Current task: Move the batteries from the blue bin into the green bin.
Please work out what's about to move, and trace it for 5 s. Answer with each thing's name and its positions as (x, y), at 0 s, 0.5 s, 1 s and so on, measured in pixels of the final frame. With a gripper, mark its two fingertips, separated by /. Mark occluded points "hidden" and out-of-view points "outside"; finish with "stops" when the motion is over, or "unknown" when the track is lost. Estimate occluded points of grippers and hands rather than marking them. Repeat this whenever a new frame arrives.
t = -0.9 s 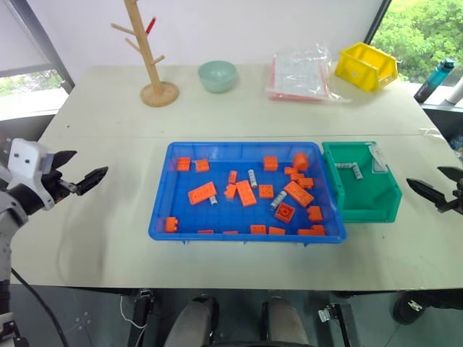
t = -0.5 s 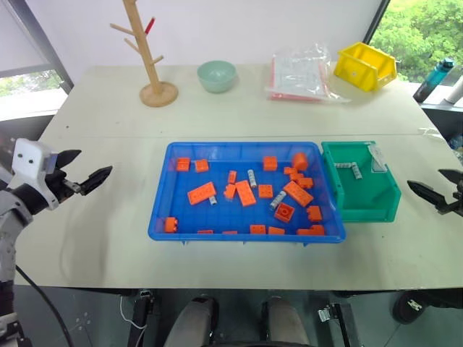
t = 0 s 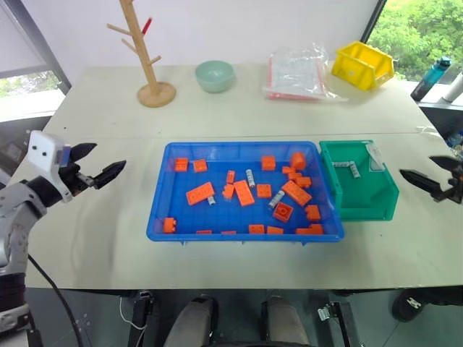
grey battery-like block: (211, 198) (208, 199) (204, 200) (201, 201) (198, 190) (257, 140) (328, 167) (340, 178) hidden hidden hidden
grey battery-like block: (250, 179) (247, 179) (244, 179) hidden (239, 179) (244, 179) (245, 178) (248, 178) (248, 178) (247, 177) (253, 173)
grey battery-like block: (276, 200) (274, 199) (270, 199) (267, 198) (266, 197) (270, 199) stops
long orange brick: (200, 193) (197, 194) (192, 195) (189, 195) (187, 194) (191, 195) stops
square orange brick: (264, 191) (261, 191) (258, 190) (254, 190) (253, 190) (257, 190) (259, 190) (261, 190) stops
upturned square orange brick: (283, 212) (280, 212) (276, 211) (273, 210) (272, 210) (276, 212) stops
left gripper: (97, 144)/(127, 160) (138, 145)/(155, 175) (148, 168)/(160, 202) (143, 167)/(157, 200) (146, 162)/(160, 196) (161, 160)/(174, 195) (175, 151)/(186, 184) (182, 146)/(193, 180) (187, 149)/(198, 185) (188, 150)/(200, 185) (192, 149)/(203, 184)
right gripper: (428, 157)/(399, 170) (261, 133)/(259, 167) (195, 169)/(199, 200) (192, 181)/(195, 204) (191, 180)/(193, 201) (252, 132)/(247, 152) (340, 139)/(321, 160) (291, 134)/(272, 158) (260, 157)/(241, 179) (255, 162)/(236, 183) (260, 165)/(248, 179)

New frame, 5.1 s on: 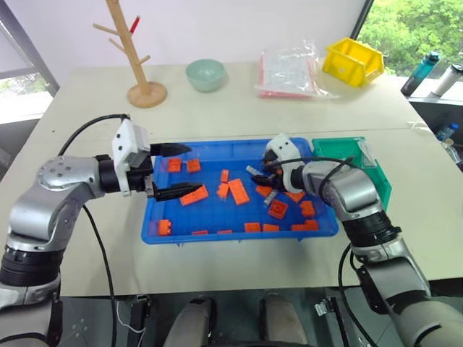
grey battery-like block: (255, 172) (247, 171) (327, 132) (353, 176) (358, 192) (360, 199) hidden hidden hidden (361, 200) (359, 197)
grey battery-like block: (271, 197) (271, 197) (279, 198) (280, 197) (277, 197) (276, 197) (276, 197) (276, 193) (277, 182) (303, 156) (343, 175)
square orange brick: (264, 189) (266, 189) (274, 190) (274, 190) (272, 190) (271, 190) (270, 190) (269, 189) stops
upturned square orange brick: (278, 210) (278, 210) (285, 212) (286, 211) (283, 211) (282, 211) (282, 211) (283, 210) (286, 207) stops
left gripper: (192, 149)/(203, 184) (192, 147)/(204, 182) (190, 148)/(202, 182) (194, 139)/(204, 173) (195, 142)/(206, 175) (196, 149)/(207, 183) (195, 148)/(207, 183) (195, 146)/(207, 182) (196, 144)/(207, 178) (195, 142)/(206, 176) (179, 139)/(191, 171)
right gripper: (261, 166)/(251, 178) (256, 171)/(250, 179) (337, 135)/(327, 141) (360, 173)/(339, 182) (312, 160)/(295, 180) (283, 178)/(268, 202) (281, 186)/(266, 208) (280, 185)/(266, 205) (279, 175)/(266, 191) (311, 147)/(294, 160) (375, 159)/(353, 177)

